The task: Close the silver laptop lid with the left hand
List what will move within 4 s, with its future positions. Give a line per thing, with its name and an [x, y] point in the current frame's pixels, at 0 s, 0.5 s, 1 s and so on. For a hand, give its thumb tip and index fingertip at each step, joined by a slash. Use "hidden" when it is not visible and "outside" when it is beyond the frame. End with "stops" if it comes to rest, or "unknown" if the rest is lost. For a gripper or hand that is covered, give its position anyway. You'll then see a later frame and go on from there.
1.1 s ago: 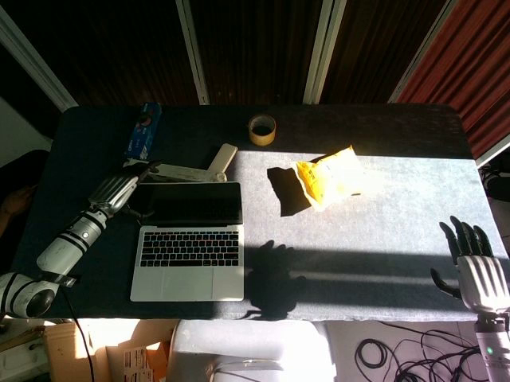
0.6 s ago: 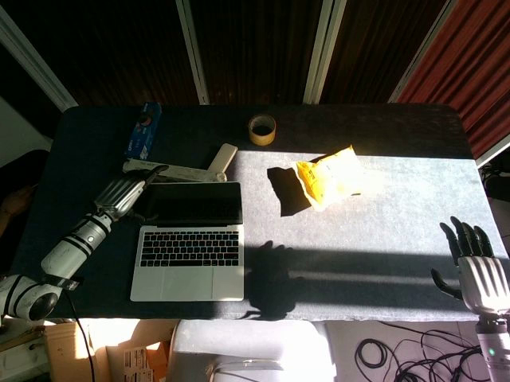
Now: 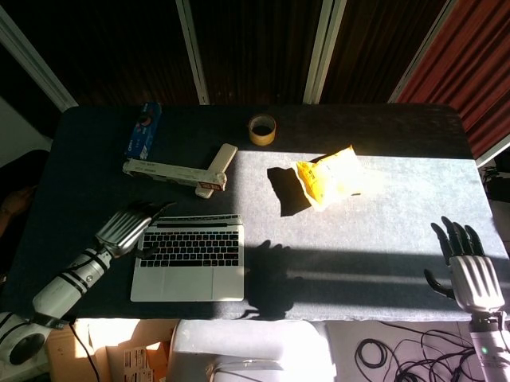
silver laptop: [188, 258] [186, 271] stops
left robot hand: [158, 246]/[175, 203] [143, 276]/[167, 229] [138, 295]/[163, 249] [143, 312]/[170, 267] [150, 318]/[178, 274] [153, 325]/[177, 281] [150, 310]/[174, 265] [104, 265]/[112, 211] [59, 267]/[37, 218]

